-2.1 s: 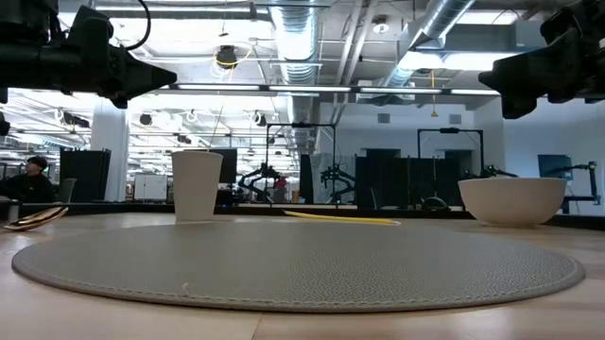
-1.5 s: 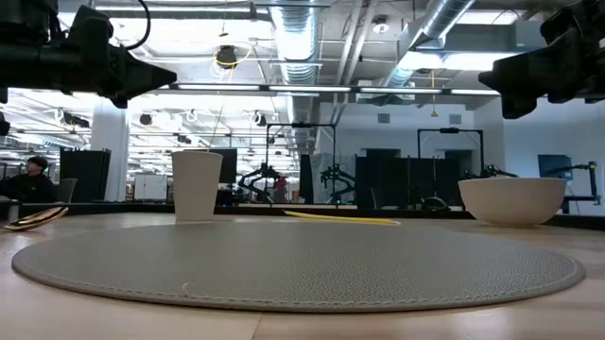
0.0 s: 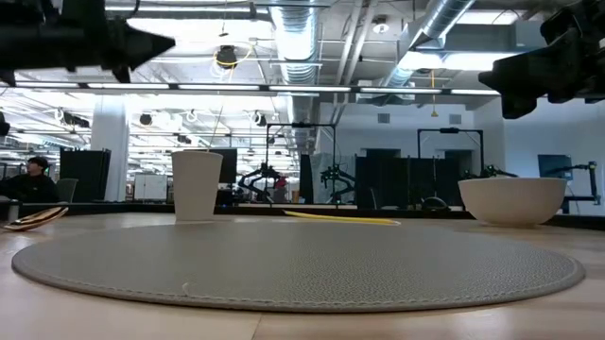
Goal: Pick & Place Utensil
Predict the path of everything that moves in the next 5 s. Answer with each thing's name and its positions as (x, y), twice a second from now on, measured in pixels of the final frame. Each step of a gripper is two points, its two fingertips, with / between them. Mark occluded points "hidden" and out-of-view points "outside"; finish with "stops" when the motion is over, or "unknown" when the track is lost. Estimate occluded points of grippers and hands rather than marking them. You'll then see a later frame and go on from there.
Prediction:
robot's left gripper: (175, 41)/(175, 40) (215, 29)/(216, 22) (217, 41)/(218, 34) (216, 44)/(218, 37) (216, 44)/(218, 37) (216, 44)/(218, 37) (217, 43)/(218, 37) (222, 74)/(225, 71) (224, 92)/(226, 87) (225, 91)/(226, 86) (227, 85)/(229, 79)
robot's right gripper: (489, 70)/(478, 79) (489, 70)/(478, 79) (489, 70)/(478, 79) (489, 70)/(478, 79) (488, 72)/(477, 77) (490, 44)/(479, 52) outside/(492, 4) (474, 44)/(470, 56) (462, 53)/(458, 67) (444, 49)/(442, 64) (420, 78)/(425, 86)

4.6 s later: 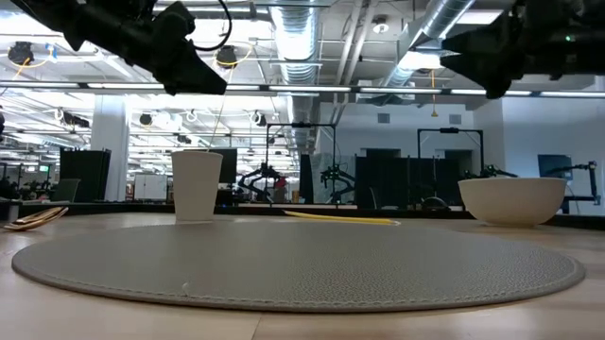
white ribbed bowl: (512, 201) (512, 201) (512, 201) (512, 201) (508, 195) (419, 127) (374, 115) (356, 141) (339, 166) (355, 177) (366, 185)
robot's left gripper: (225, 90)/(226, 86) (227, 85)/(229, 79) (227, 85)/(230, 79) (228, 85)/(230, 78) (228, 83)/(230, 77) (229, 81)/(231, 75) (229, 79)/(232, 73) stops
robot's right gripper: (438, 46)/(437, 61) (431, 92)/(438, 97) (466, 163)/(481, 163) (470, 192)/(486, 189) (468, 178)/(469, 178) (402, 98)/(402, 99) (454, 70)/(451, 70) (428, 120)/(417, 121) (428, 92)/(410, 97) outside (488, 97)/(485, 107)

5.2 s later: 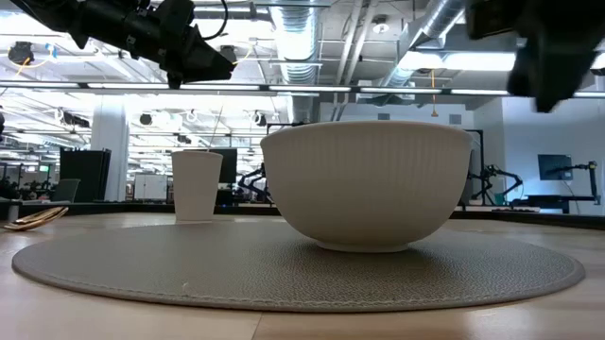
orange-handled fork: hidden hidden hidden hidden hidden hidden hidden (561, 175) (492, 80) (493, 60) (485, 64)
robot's left gripper: (231, 75)/(233, 68) (232, 73)/(234, 66) (232, 70)/(235, 63) (233, 69)/(235, 62) (233, 68)/(235, 61) (233, 68)/(235, 61) (233, 66)/(236, 59) (234, 61)/(237, 54) (235, 56)/(238, 49) stops
robot's right gripper: (543, 102)/(539, 112) outside outside outside outside outside outside outside (451, 78)/(451, 78) (486, 54)/(487, 57) (444, 91)/(447, 96)

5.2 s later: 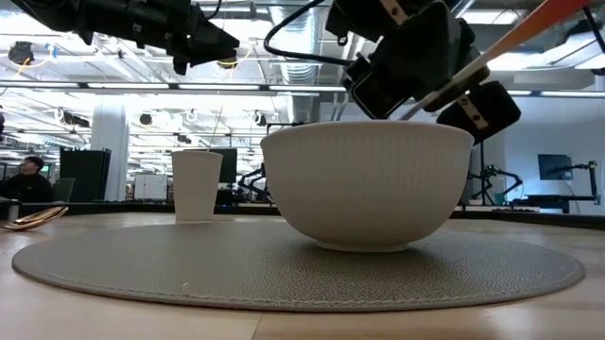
white ribbed bowl: (366, 185) (366, 185) (372, 185) (379, 184) (370, 185) (362, 185) stops
orange-handled fork: (477, 65) (464, 77) (465, 111) (478, 141) (469, 136) (459, 131) stops
robot's left gripper: (236, 52)/(239, 44) (236, 51)/(239, 44) (236, 51)/(239, 43) (236, 51)/(239, 43) (236, 51)/(239, 43) (237, 46)/(239, 38) (240, 33)/(241, 23) outside (189, 66)/(190, 52) (40, 155)/(43, 138) outside
robot's right gripper: (437, 88)/(439, 91) (424, 103)/(427, 107) (408, 118)/(414, 124) (394, 117)/(407, 130) (337, 54)/(345, 69) (364, 51)/(367, 61) (399, 58)/(400, 64) (400, 42)/(399, 46) (389, 69)/(389, 73) (365, 74)/(365, 77) (371, 56)/(371, 60)

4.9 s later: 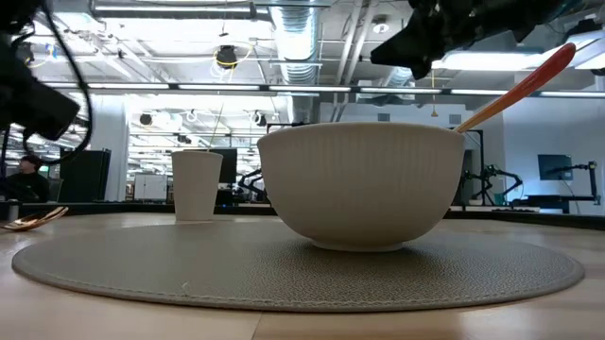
green-handled copper spoon: (23, 221) (23, 221) (25, 221) (97, 175) (170, 129) (242, 83) (262, 93) (280, 106) (285, 137) (287, 156) (287, 156)
robot's left gripper: outside outside outside outside (186, 100)/(186, 100) (252, 86)/(252, 85) (278, 76)/(278, 76) (290, 115)/(299, 106) (301, 81)/(312, 63) (275, 40)/(277, 27) (219, 102)/(223, 95)

